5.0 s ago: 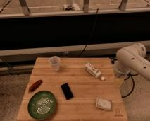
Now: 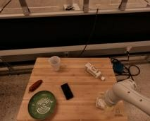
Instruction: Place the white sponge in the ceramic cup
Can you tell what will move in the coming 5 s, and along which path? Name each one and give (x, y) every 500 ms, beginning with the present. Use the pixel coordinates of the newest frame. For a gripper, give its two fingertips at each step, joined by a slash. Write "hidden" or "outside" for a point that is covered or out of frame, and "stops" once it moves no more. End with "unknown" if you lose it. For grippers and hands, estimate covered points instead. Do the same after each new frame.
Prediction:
robot's right gripper: (105, 114)/(98, 95) (104, 114)/(98, 97) (104, 112)/(99, 100) (102, 105)/(101, 103) (101, 99)/(100, 97) (99, 94)/(97, 90) (104, 104)/(99, 90) (105, 107)/(98, 89) (106, 109)/(99, 91) (107, 110)/(100, 92) (106, 111)/(99, 93)

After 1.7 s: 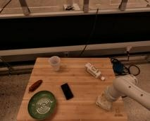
robot's right gripper: (102, 102)/(101, 100) (101, 96)/(100, 94) (100, 98)/(98, 90) (104, 104)/(97, 87) (106, 108)/(99, 90) (106, 109)/(99, 91) (106, 110)/(99, 92) (106, 111)/(99, 94) (107, 112)/(99, 94) (105, 111)/(100, 98) (105, 109)/(100, 97)

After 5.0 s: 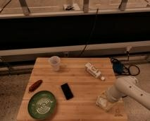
robot's right gripper: (105, 109)/(100, 97) (104, 104)/(103, 101) (102, 99)/(101, 97) (100, 93)/(99, 91) (104, 104)/(99, 92) (107, 108)/(99, 91) (102, 97)/(99, 90) (105, 102)/(100, 90) (108, 109)/(100, 91) (108, 110)/(99, 92) (107, 111)/(99, 93)

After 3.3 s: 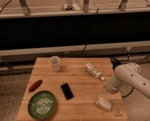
robot's right gripper: (104, 98)/(101, 90) (107, 108)/(99, 90) (107, 109)/(99, 91) (108, 111)/(99, 92) (107, 111)/(98, 93) (107, 112)/(98, 94) (107, 113)/(98, 95) (107, 113)/(99, 97) (105, 110)/(100, 100) (103, 105)/(102, 104) (106, 108)/(101, 99)

